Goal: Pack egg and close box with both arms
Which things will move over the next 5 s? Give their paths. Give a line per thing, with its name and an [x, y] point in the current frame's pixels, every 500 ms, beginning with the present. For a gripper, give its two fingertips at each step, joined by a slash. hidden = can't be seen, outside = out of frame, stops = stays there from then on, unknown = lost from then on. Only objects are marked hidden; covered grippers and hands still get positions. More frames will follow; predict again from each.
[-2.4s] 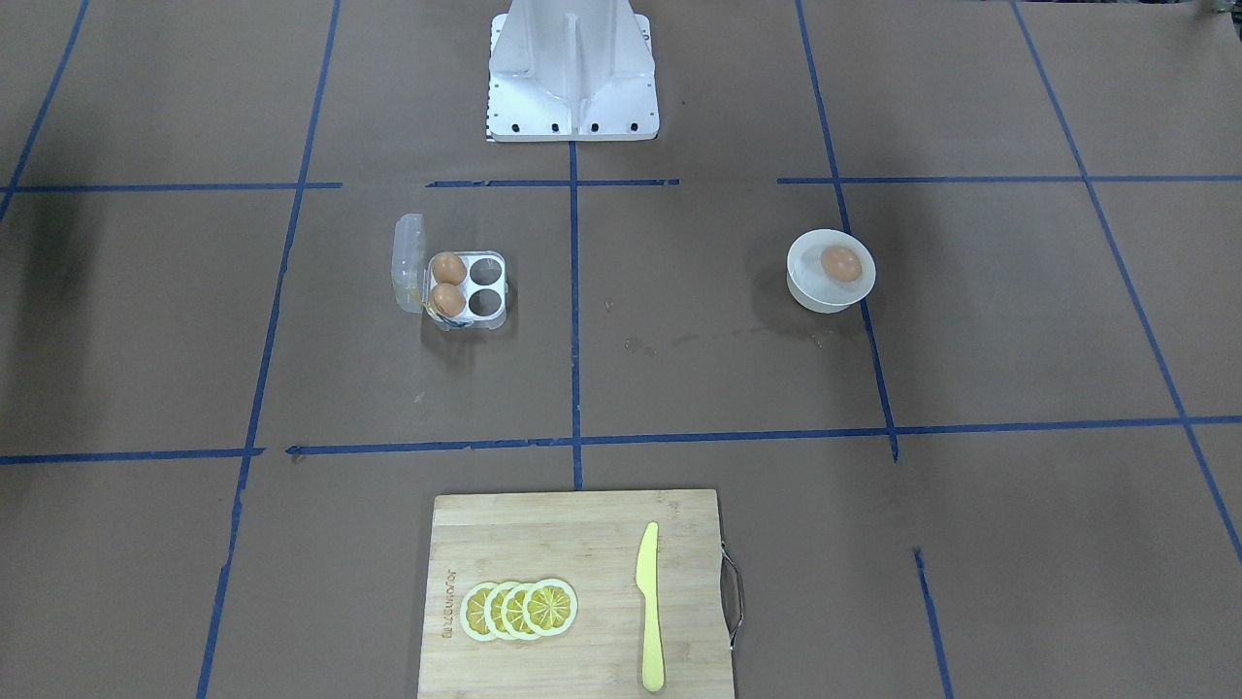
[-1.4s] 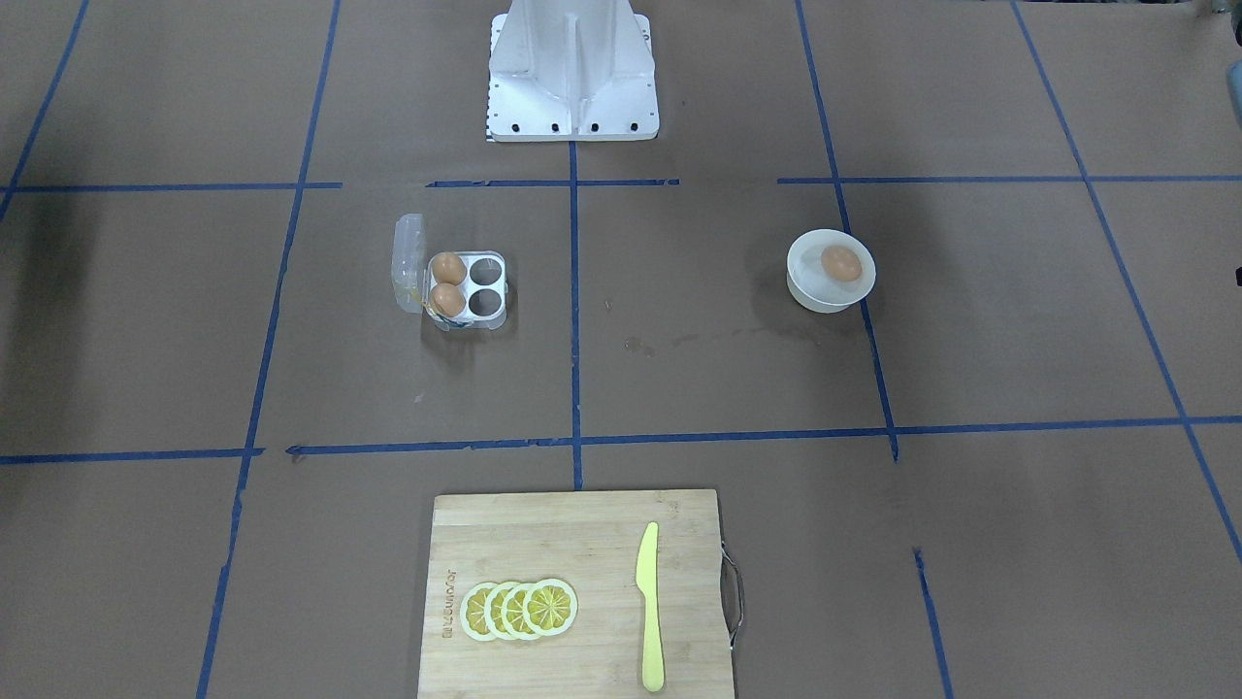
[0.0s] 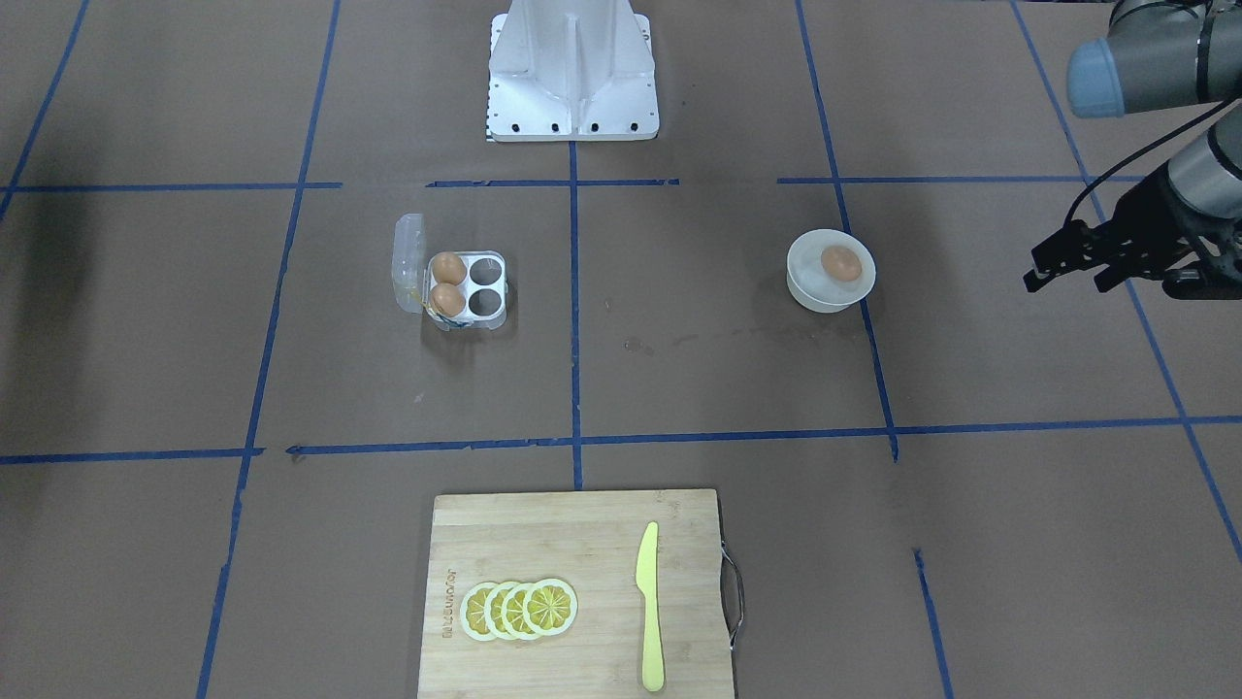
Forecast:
robot's left gripper: [1097, 288]/[1031, 286] [970, 277]/[910, 292] [899, 255]/[847, 274] [861, 250]/[812, 272] [859, 253]/[810, 275] [858, 254]/[811, 277] [857, 256]/[812, 278] [857, 256]/[812, 278] [857, 259]/[815, 280] [857, 260]/[816, 281] [849, 265]/[822, 278]

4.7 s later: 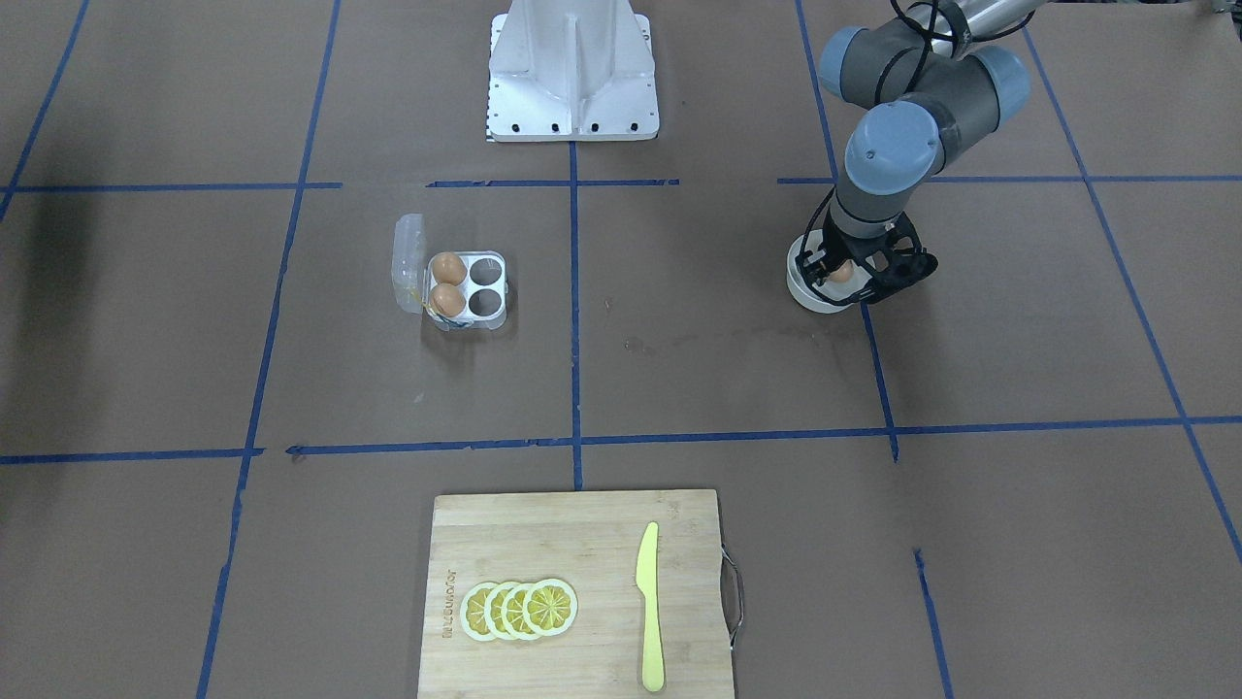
brown egg: [840, 262] [836, 260] [831, 257] [767, 260] [658, 261] [566, 258] [524, 256] [510, 256] [497, 256] [488, 256] [484, 256]
robot's left gripper: [855, 261]/[817, 281] [849, 263]/[822, 276] [845, 253]/[817, 267] [788, 259]/[758, 272] [675, 267]/[643, 276] [575, 277]/[542, 281] [533, 269]/[500, 271] [518, 271]/[485, 272] [511, 271]/[478, 271] [505, 266]/[473, 265] [502, 262]/[469, 261]

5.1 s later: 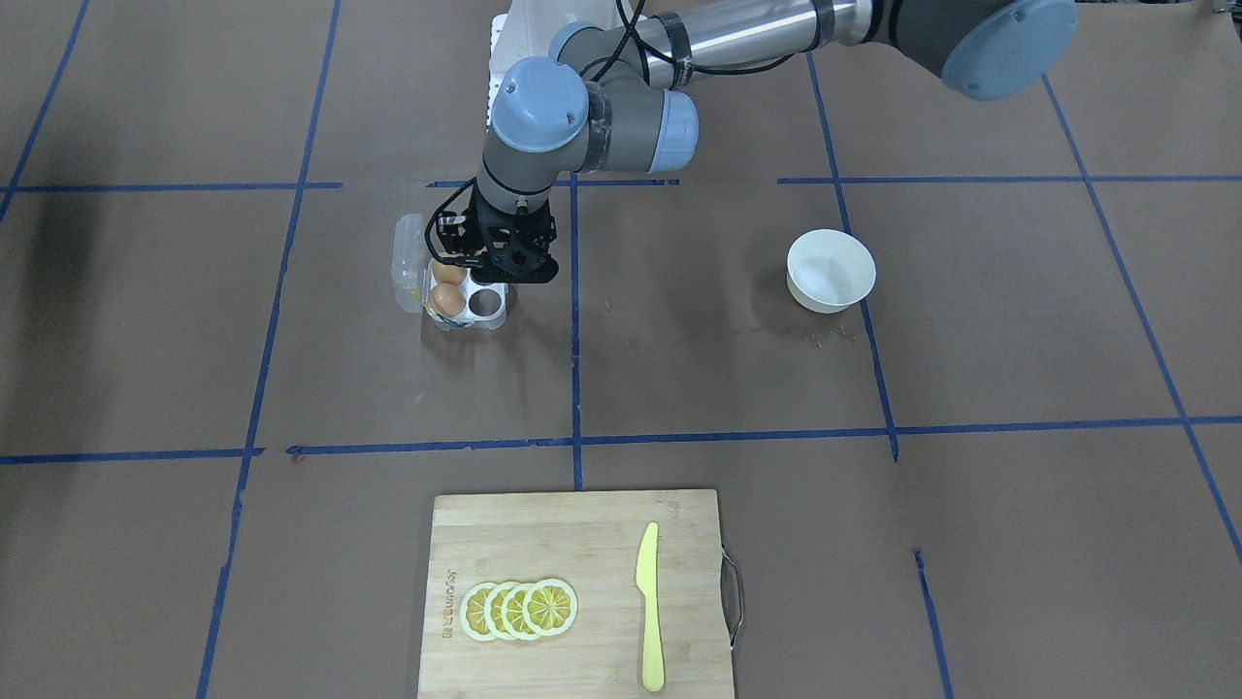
robot's left gripper: [501, 263]/[469, 262] [504, 270]/[462, 268] [513, 271]/[452, 268] [529, 274]/[476, 272] [641, 270]/[589, 263] [808, 294]/[757, 286] [998, 306]/[939, 295] [1053, 305]/[991, 292] stops
robot's right gripper: outside outside outside outside outside [107, 302]/[93, 304] [253, 304]/[253, 304] [344, 294]/[344, 294] [376, 279]/[376, 279] [440, 260]/[440, 260] [340, 269]/[340, 269]

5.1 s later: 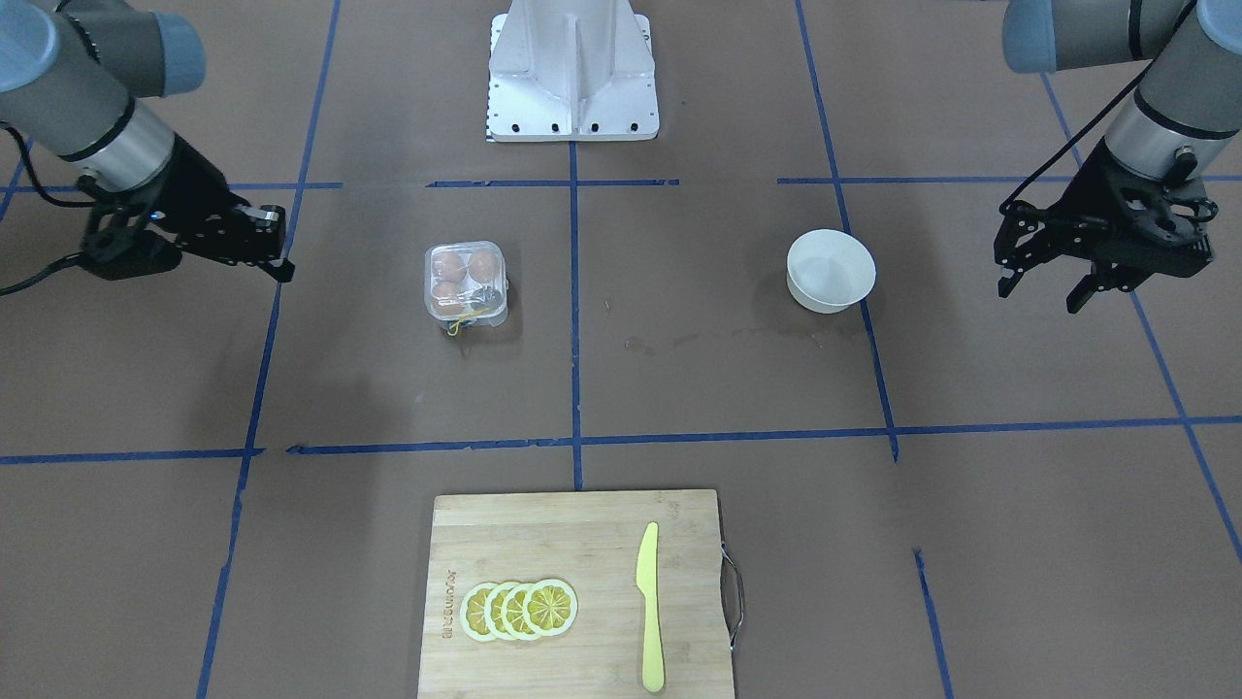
robot's left gripper: [1066, 307]/[1003, 293] [1144, 302]/[1077, 285] outside/[1235, 284] outside outside outside stops
robot's right gripper: [296, 275]/[296, 275] [107, 298]/[107, 298] outside outside outside outside stops

